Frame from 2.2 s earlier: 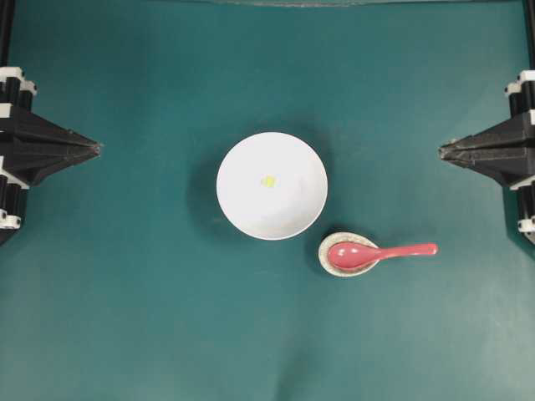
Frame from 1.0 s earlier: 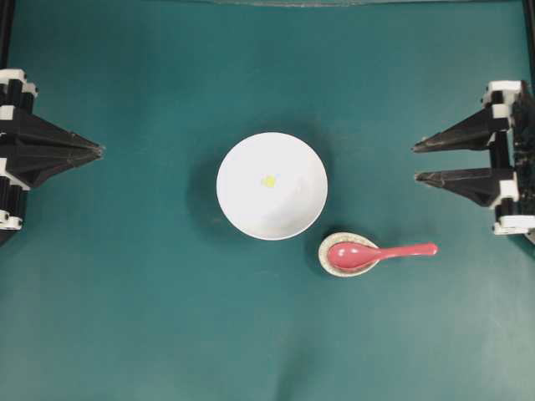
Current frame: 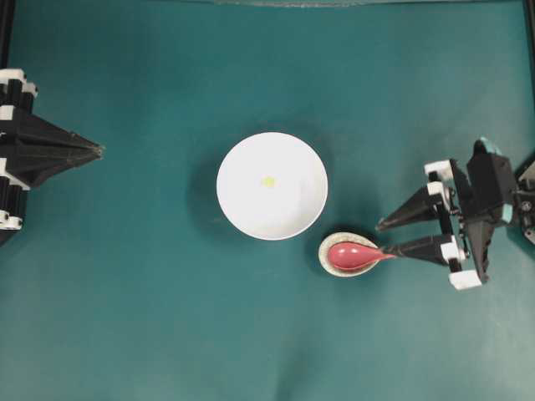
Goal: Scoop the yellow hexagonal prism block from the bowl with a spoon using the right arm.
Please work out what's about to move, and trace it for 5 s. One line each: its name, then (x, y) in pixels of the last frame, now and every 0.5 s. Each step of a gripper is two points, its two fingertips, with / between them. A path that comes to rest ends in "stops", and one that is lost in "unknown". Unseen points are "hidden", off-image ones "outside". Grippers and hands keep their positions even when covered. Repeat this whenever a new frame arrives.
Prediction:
robot's right gripper: (389, 261)/(381, 217) (394, 263)/(389, 221) (393, 269)/(388, 229) (394, 268)/(390, 234) (395, 268)/(391, 235) (392, 270)/(387, 235) (392, 267)/(388, 238) (388, 270)/(384, 241) (398, 281)/(389, 235) (403, 288)/(393, 240) (400, 285)/(390, 236)

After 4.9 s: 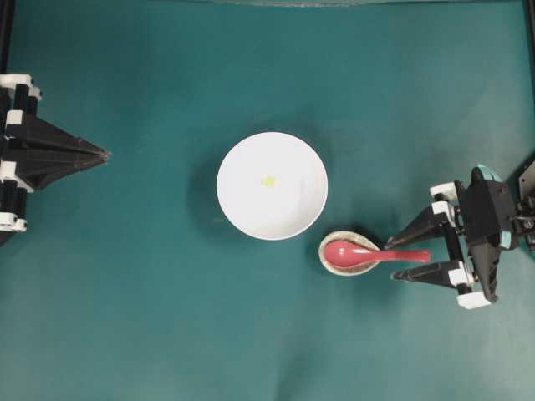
red spoon: (374, 255) (374, 255) (374, 255) (374, 255) (374, 255) (372, 255) (371, 258) (365, 249) (343, 221) (320, 192) (308, 175)
robot's right gripper: (400, 286)/(390, 236) (393, 267)/(388, 224) (388, 271)/(387, 232) (389, 270)/(388, 232) (390, 271)/(389, 233) (390, 270)/(389, 234) (386, 271)/(385, 242) (397, 266)/(393, 235) (378, 224)/(379, 195) (347, 192)/(352, 165) (325, 183)/(333, 157)

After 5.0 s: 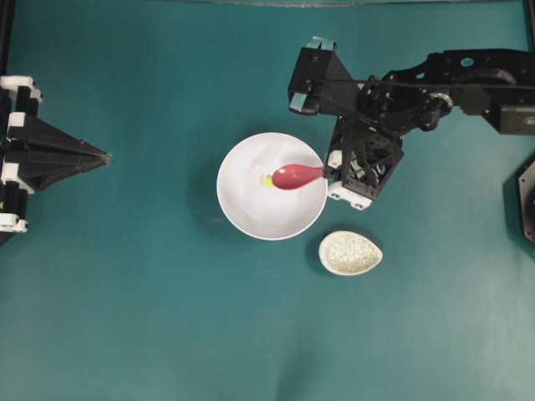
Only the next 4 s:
red spoon: (308, 175) (310, 180) (307, 185) (300, 185) (287, 180) (272, 174) (263, 168) (266, 153) (298, 138)
yellow hexagonal block: (268, 181) (268, 181) (268, 181) (263, 181) (251, 176) (238, 170) (239, 168) (239, 152) (274, 136)
robot's right gripper: (325, 184)/(333, 157) (324, 190)/(332, 165) (319, 194)/(327, 169) (312, 194)/(321, 169) (295, 186)/(303, 161) (284, 181)/(293, 156) (275, 173)/(284, 147) (285, 161)/(293, 133) (333, 149)/(339, 118)

